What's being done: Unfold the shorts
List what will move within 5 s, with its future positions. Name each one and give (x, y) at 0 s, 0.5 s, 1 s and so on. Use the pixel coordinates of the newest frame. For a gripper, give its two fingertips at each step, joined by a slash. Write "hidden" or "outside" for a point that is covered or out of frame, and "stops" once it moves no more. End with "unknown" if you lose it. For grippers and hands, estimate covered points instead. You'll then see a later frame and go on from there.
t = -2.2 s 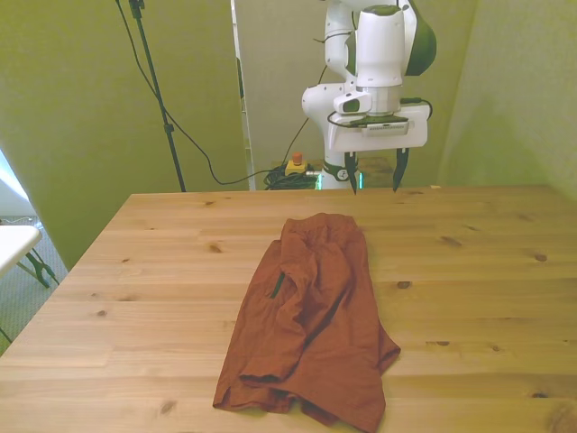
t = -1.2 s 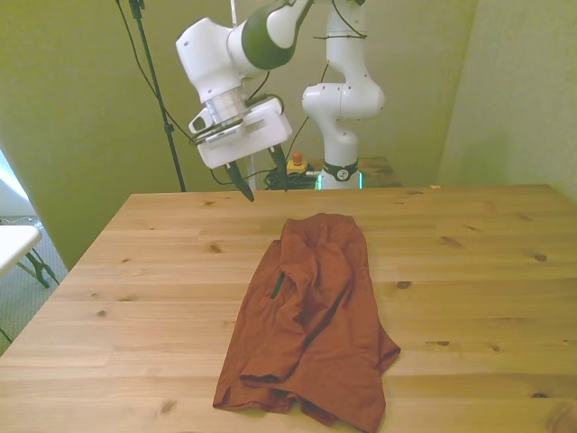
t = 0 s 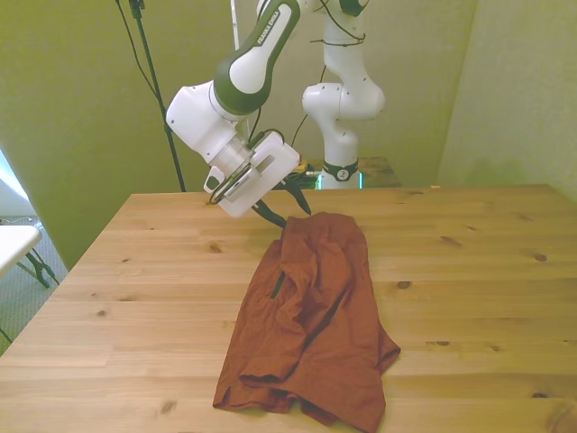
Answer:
rust-orange shorts: (310, 325) (311, 324) (312, 322) (313, 321) (316, 319) (320, 315) (324, 312) stops
gripper: (288, 226)/(307, 212) (292, 224)/(301, 217) (299, 215)/(299, 215) (348, 197)/(348, 197) (397, 206)/(397, 206) (427, 219)/(427, 219) (431, 216)/(436, 211) (357, 218)/(381, 205) (253, 267)/(298, 267) (231, 305)/(273, 324) (260, 323)/(307, 342)

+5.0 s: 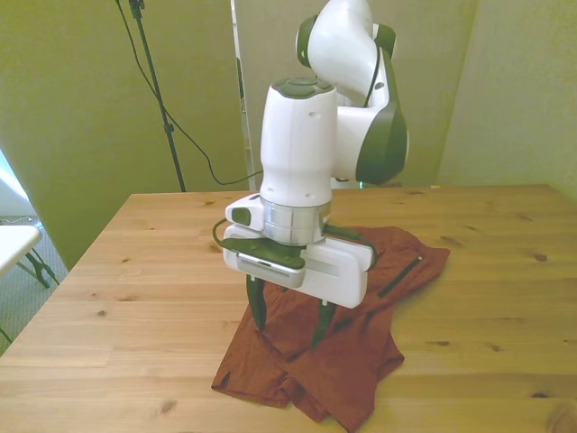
rust-orange shorts: (326, 314) (326, 314) (326, 314) (325, 313) (325, 313) (325, 313) (325, 313) (322, 312) (321, 311) (322, 313) (339, 320)
gripper: (260, 323)/(307, 342) (272, 319)/(318, 339) (269, 326)/(313, 346) (255, 320)/(298, 341) (251, 304)/(292, 323) (255, 317)/(298, 334) (258, 319)/(296, 333) (267, 322)/(287, 330) (276, 325)/(278, 326) (326, 324)/(326, 324) (451, 365)/(451, 365)

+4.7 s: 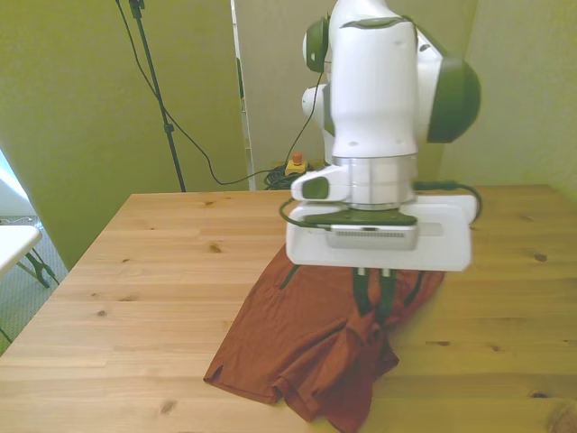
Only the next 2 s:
rust-orange shorts: (322, 314) (350, 325) (368, 332) stops
gripper: (376, 332)/(376, 332) (477, 369)/(477, 369) (494, 363)/(494, 363) (461, 325)/(492, 327) (404, 252)/(456, 255)

